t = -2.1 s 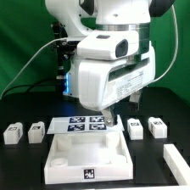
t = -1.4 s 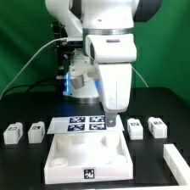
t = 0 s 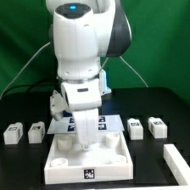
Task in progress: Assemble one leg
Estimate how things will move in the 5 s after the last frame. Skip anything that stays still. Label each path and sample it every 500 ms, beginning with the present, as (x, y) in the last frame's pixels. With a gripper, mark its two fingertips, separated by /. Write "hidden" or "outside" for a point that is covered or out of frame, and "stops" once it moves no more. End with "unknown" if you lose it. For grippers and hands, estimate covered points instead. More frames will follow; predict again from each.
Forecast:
white square tabletop: (88, 156) (88, 156) (91, 158) (100, 160) (120, 163) (130, 168) (129, 170) stops
robot gripper: (85, 151)/(86, 132) (86, 145)/(86, 140) (86, 144)/(86, 141) (94, 144)/(94, 141) (113, 146)/(113, 143) (124, 150)/(123, 147) (122, 156)/(121, 148) (121, 160)/(119, 141) (119, 158)/(117, 137) (118, 145)/(115, 126) (140, 132)/(166, 118)

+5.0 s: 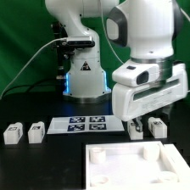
white table leg with tags: (158, 128) (158, 128) (158, 128) (158, 128) (158, 128) (158, 128) (158, 128) (160, 127) (160, 126) (159, 117) (156, 91)
robot gripper: (140, 132)/(166, 118) (143, 128)/(171, 118) (145, 124)/(177, 117) (146, 130)/(179, 125) (147, 130)/(180, 126) (145, 130)/(178, 126) (147, 131)/(176, 127) (153, 130)/(167, 128) (153, 128)/(168, 126) (152, 119)/(168, 116) (148, 91)/(165, 88)

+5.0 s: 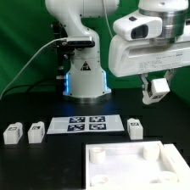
white table leg with tags: (156, 91) (157, 97) (154, 112) (151, 127) (161, 139) (175, 147) (174, 150) (170, 151) (170, 155) stops
robot gripper: (148, 91)/(165, 88) (148, 92)/(166, 89) (144, 107)/(163, 103) (140, 122)/(161, 117) (149, 134)/(170, 128) (163, 142)/(184, 136) (161, 144)/(182, 138) (158, 145)/(178, 139) (158, 149)/(178, 143) (153, 152)/(185, 142) (149, 153)/(188, 142)

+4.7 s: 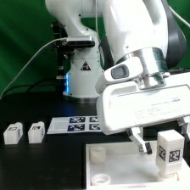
white table leg with tags: (170, 154) (170, 154) (170, 154) (170, 154) (170, 154) (169, 154) (169, 154) (168, 154) (164, 154) (171, 154) (169, 154)
robot gripper: (149, 153)/(188, 142) (149, 153)/(188, 142) (147, 138)/(188, 126) (151, 140)/(188, 125) (153, 149)/(188, 132) (155, 151)/(185, 137) (157, 152)/(179, 142) (156, 151)/(179, 147) (153, 147)/(176, 152) (163, 145)/(182, 156) (161, 142)/(187, 158)

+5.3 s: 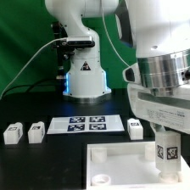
white table leg with tags: (168, 154) (170, 155) (173, 155) (171, 156) (169, 156) (168, 157) (169, 157) (169, 157) (167, 157) stops
robot gripper: (159, 140)/(188, 159) (152, 147)/(188, 147) (154, 154)/(188, 141) (155, 150)/(188, 147) (157, 147)/(182, 153) (156, 145)/(181, 156) (150, 147)/(188, 153) (149, 149)/(188, 148) (150, 151)/(182, 151) (152, 152)/(175, 154) (149, 149)/(175, 155)

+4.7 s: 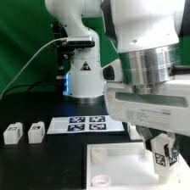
white table leg with tags: (165, 158) (167, 158) (168, 158) (168, 158) (173, 157) (171, 158) (170, 159) (170, 160) (170, 160) (168, 160) (166, 160)
robot gripper: (150, 149)/(169, 157) (148, 148)/(179, 154) (146, 148)/(188, 152) (149, 152)/(188, 144) (165, 152)/(186, 146) (159, 149)/(181, 153) (159, 147)/(177, 157) (152, 146)/(184, 158) (147, 150)/(188, 151) (150, 150)/(185, 150) (153, 151)/(181, 149)

